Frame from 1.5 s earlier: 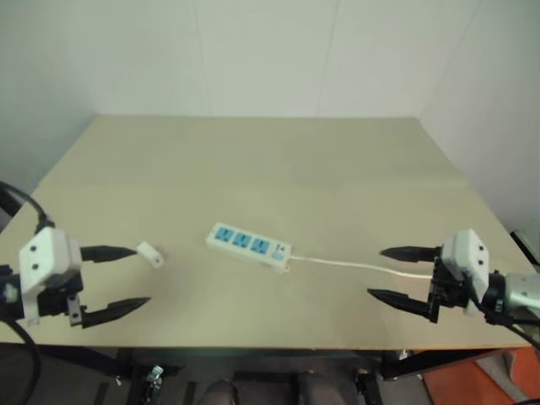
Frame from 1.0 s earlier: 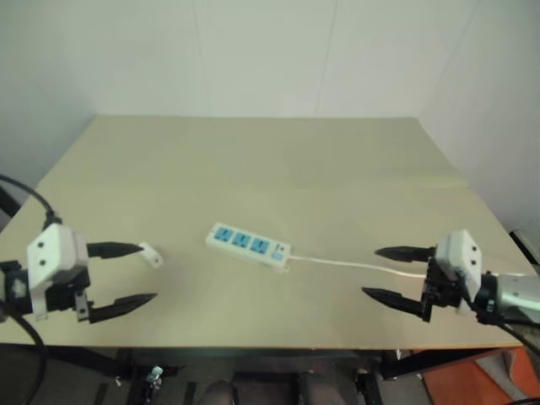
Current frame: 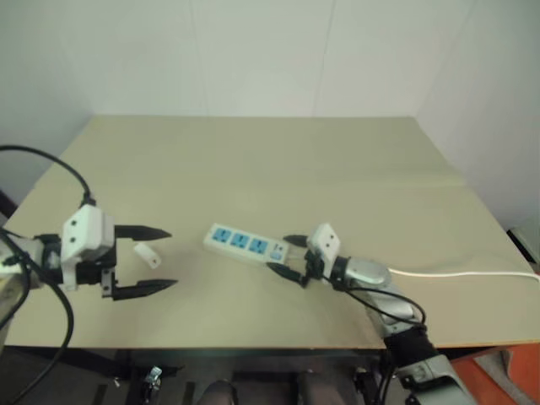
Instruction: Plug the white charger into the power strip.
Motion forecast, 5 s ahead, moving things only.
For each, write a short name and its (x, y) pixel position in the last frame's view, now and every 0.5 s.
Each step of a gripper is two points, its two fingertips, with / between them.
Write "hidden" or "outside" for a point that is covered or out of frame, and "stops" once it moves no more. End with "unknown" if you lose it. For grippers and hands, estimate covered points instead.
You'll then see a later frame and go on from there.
white charger: (148, 255) (145, 256) (141, 258) (139, 259) (140, 259) (141, 258) (141, 259) (140, 262) (140, 264) (160, 257) (190, 249)
white power strip with blue sockets: (246, 247) (244, 248) (242, 249) (241, 252) (238, 265) (235, 277) stops
left gripper: (172, 235)/(179, 281) (170, 237)/(177, 283) (169, 238)/(174, 285) (165, 241)/(167, 284) (159, 246)/(145, 280) (154, 250)/(123, 275) (152, 255)/(119, 277) (153, 258)/(125, 278) (153, 260)/(132, 278) (171, 255)/(158, 269) (199, 246)/(190, 258)
right gripper: (283, 238)/(266, 263) (278, 241)/(263, 266) (273, 243)/(259, 268) (270, 246)/(258, 271) (269, 255)/(258, 283) (268, 264)/(259, 295) stops

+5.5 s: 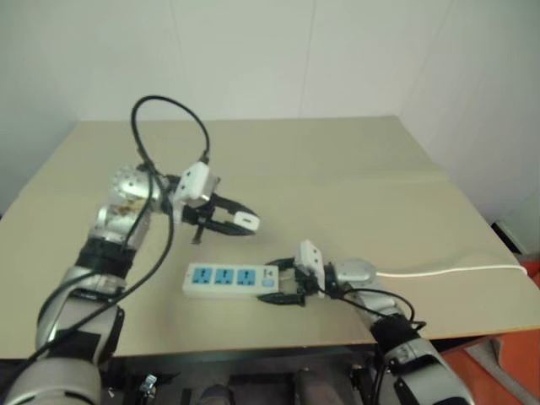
white charger: (246, 223) (251, 247) (249, 259) (248, 276) (250, 273) (246, 278) (239, 282) stops
white power strip with blue sockets: (231, 281) (230, 286) (230, 288) (230, 288) (230, 288) (229, 289) stops
left gripper: (259, 219)/(256, 233) (264, 240)/(263, 256) (261, 251)/(261, 267) (259, 268)/(260, 283) (261, 265)/(262, 280) (257, 270)/(258, 284) (249, 274)/(250, 290) stops

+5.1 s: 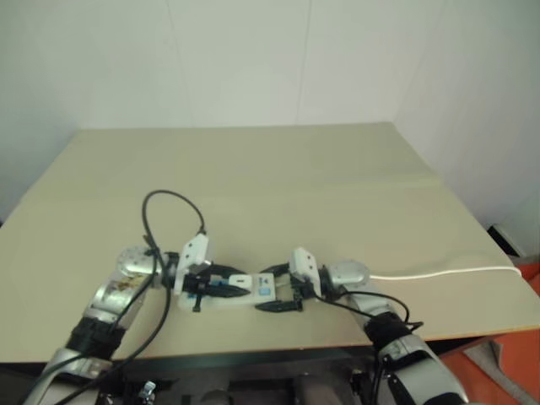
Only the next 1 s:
left gripper: (251, 276)/(251, 292) (243, 273)/(246, 315) (223, 272)/(219, 309)
right gripper: (258, 272)/(254, 306) (261, 272)/(256, 305) (272, 268)/(269, 303)

